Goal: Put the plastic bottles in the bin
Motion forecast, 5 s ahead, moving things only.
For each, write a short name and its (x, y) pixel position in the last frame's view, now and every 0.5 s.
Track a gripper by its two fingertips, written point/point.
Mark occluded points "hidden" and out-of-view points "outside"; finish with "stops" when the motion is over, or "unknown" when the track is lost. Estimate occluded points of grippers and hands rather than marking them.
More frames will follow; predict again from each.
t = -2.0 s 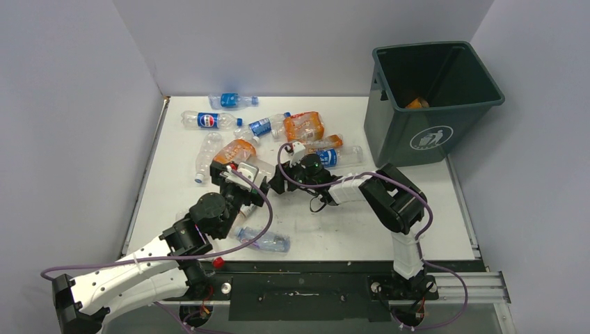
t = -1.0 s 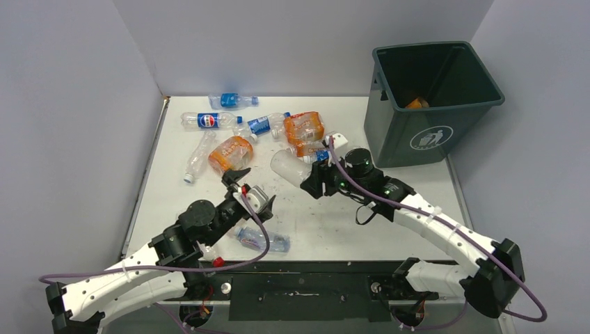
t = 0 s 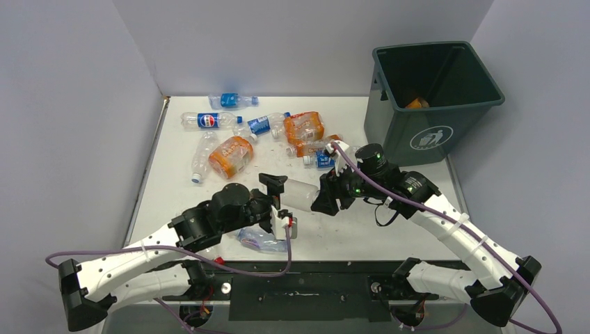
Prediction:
clear jar with silver lid: (302, 196) (299, 198) (293, 193) (285, 181) (283, 176) (285, 177) (300, 162) hidden hidden hidden (420, 104)
robot's left gripper: (287, 178)/(288, 210) (291, 185)/(291, 210) (287, 181)/(293, 203) (280, 173)/(291, 190) (286, 177)/(294, 195) (285, 181)/(293, 199) (275, 174)/(291, 203) (260, 164)/(283, 187) (251, 161)/(277, 181) (250, 161)/(277, 179) (237, 158)/(266, 174)
robot's right gripper: (312, 207)/(322, 197) (310, 209)/(319, 199) (310, 191)/(325, 171) (300, 165)/(312, 147) (275, 170)/(289, 149) (274, 166)/(282, 153) (295, 136)/(310, 125) (449, 38)/(467, 52) (470, 45)/(480, 62) (441, 20)/(463, 48) (339, 79)/(366, 84)

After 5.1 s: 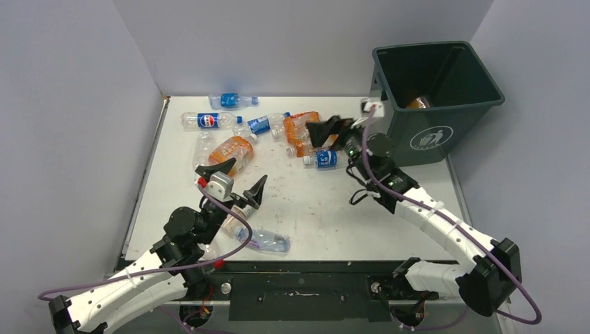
blue-tinted clear bottle: (262, 240) (261, 240) (260, 240) (257, 240) (257, 237) (265, 230) (272, 222) (283, 208) (295, 185) (293, 184) (290, 187)
robot's left gripper: (236, 158)/(266, 174) (236, 159)/(267, 175) (234, 158)/(264, 174) (235, 159)/(266, 176) (236, 159)/(266, 176) (235, 159)/(266, 176) (235, 159)/(266, 176) (232, 160)/(263, 177) (277, 168)/(296, 194) (286, 176)/(299, 194) (295, 185)/(299, 192)
robot's right gripper: (309, 122)/(334, 120) (280, 222)/(298, 204) (273, 248)/(287, 226) (274, 248)/(287, 227) (274, 252)/(286, 228) (266, 251)/(274, 225) (276, 248)/(281, 233) (288, 220)/(300, 207) (294, 203)/(308, 192) (290, 206)/(303, 194) (286, 208)/(301, 194)

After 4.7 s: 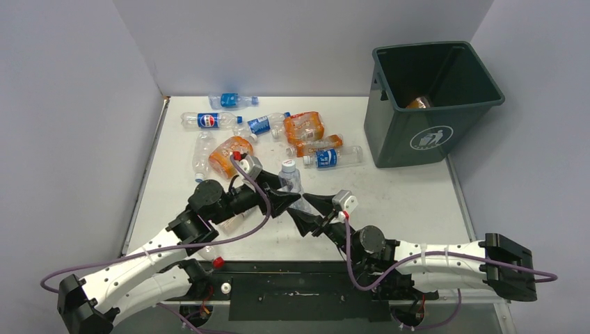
blue-tinted clear bottle: (291, 186) (289, 188) (288, 195) (287, 196) (287, 196) (320, 167) (361, 130) (400, 76) (436, 58) hidden hidden
robot's left gripper: (291, 181)/(300, 193) (291, 184)/(296, 191) (288, 189)/(293, 197) (287, 190)/(293, 199) (287, 190)/(293, 199) (284, 187)/(294, 202) (262, 170)/(286, 193) (259, 169)/(284, 190) (255, 168)/(282, 187) (252, 168)/(280, 185) (244, 165)/(274, 181)
robot's right gripper: (289, 207)/(302, 194) (282, 217)/(304, 192) (294, 198)/(317, 169) (273, 194)/(296, 172) (275, 182)/(293, 168) (278, 182)/(287, 175) (346, 125)/(359, 122) (413, 41)/(427, 47) (482, 37)/(488, 48) (460, 39)/(477, 66) (375, 44)/(401, 57)

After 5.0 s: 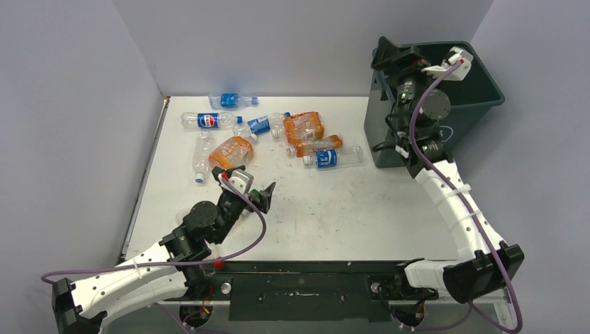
green-capped bottle: (239, 213) (239, 213) (239, 213) (239, 213) (244, 214) (252, 213) (264, 201) (277, 190) (280, 191) (280, 192) (314, 164)
robot's left gripper: (245, 166)/(274, 181) (236, 163)/(267, 177) (245, 174)/(270, 189) (236, 195)/(260, 207) (243, 205)/(257, 212) (257, 196)/(270, 203) (278, 173)/(287, 184) (278, 178)/(286, 190) (281, 181)/(288, 193) (280, 182)/(289, 194) (274, 176)/(292, 199)
robot's right gripper: (384, 38)/(410, 53) (303, 155)/(326, 156) (311, 179)/(334, 180) (323, 182)/(346, 185) (324, 182)/(346, 183) (330, 179)/(350, 177) (325, 167)/(340, 155) (285, 182)/(298, 161) (272, 182)/(287, 163) (273, 180)/(280, 170) (291, 173)/(300, 165)

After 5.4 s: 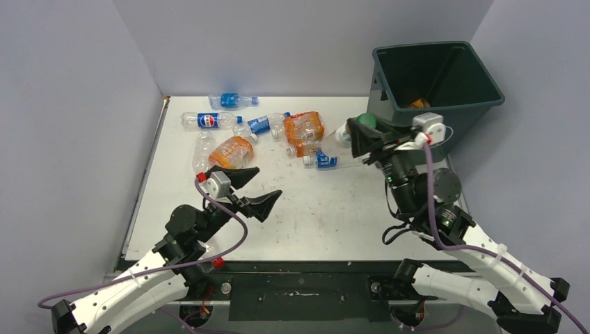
green-capped bottle: (354, 130) (401, 74) (438, 36) (431, 72) hidden (411, 106) stops
bottle with red label and red cap: (199, 238) (199, 238) (199, 238) (199, 238) (199, 238) (199, 238) (199, 238) (199, 238) (199, 238) (202, 236) (231, 201)
robot's left gripper: (259, 169)/(281, 189) (258, 168)/(280, 188) (257, 169)/(280, 189) (212, 163)/(242, 167) (213, 165)/(243, 167) (198, 164)/(231, 165) (191, 164)/(225, 163) (192, 164)/(226, 163) (198, 163)/(232, 164) (198, 163)/(232, 164) (191, 164)/(225, 164)
robot's right gripper: (350, 118)/(365, 113) (404, 31)/(422, 37) (479, 11)/(487, 25) (456, 32)/(473, 58) (354, 34)/(381, 47) (268, 181)/(289, 174) (228, 242)/(245, 228) (213, 253)/(230, 243) (210, 263)/(226, 253) (216, 261)/(222, 257) (243, 241)/(250, 238)

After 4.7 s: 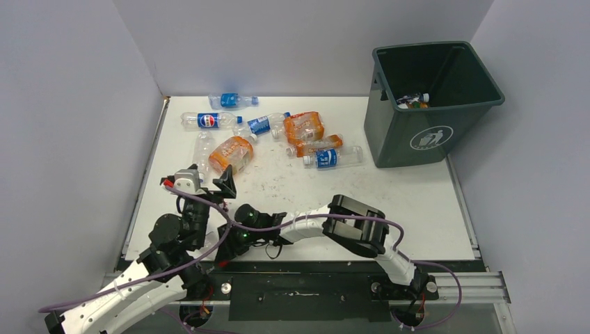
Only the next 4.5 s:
bottle with red label and red cap: (205, 234) (255, 171) (282, 159) (281, 164) (283, 170) (278, 182) (277, 194) (289, 209) (293, 214) (295, 208)
robot's left gripper: (197, 163)/(230, 164) (192, 164)/(225, 165) (239, 167)/(264, 173) (266, 160)/(279, 166) (279, 165)/(283, 170) (272, 161)/(276, 168) (276, 193)/(278, 200) (296, 219)/(293, 222) (298, 223)/(295, 226) (301, 217)/(291, 229)
robot's right gripper: (218, 259)/(224, 255) (267, 207)/(274, 204) (294, 199)/(301, 193) (295, 206)/(301, 198) (294, 211)/(299, 203) (297, 204)/(316, 186) (313, 161)/(321, 165) (287, 176)/(293, 178) (274, 195)/(279, 194) (273, 199)/(276, 197)

